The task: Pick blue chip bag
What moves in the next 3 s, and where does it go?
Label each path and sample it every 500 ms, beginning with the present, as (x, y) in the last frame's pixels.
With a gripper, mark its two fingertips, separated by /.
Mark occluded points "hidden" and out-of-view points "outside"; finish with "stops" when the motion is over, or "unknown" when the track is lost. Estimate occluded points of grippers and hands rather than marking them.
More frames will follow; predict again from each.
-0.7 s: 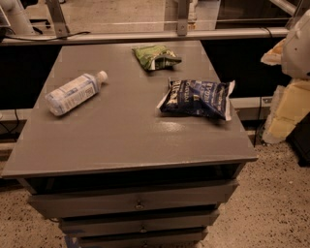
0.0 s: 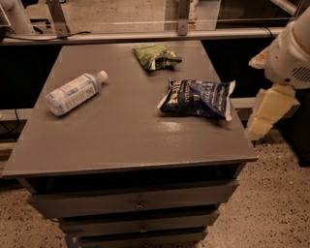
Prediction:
blue chip bag: (197, 99) (197, 99) (197, 99) (197, 99) (194, 96) (191, 89) (191, 77)
robot gripper: (250, 136)/(250, 63) (222, 127)/(229, 66) (201, 123)/(215, 71) (192, 119)/(207, 76) (188, 109)/(200, 81) (188, 96)/(195, 81) (190, 81)/(194, 72)

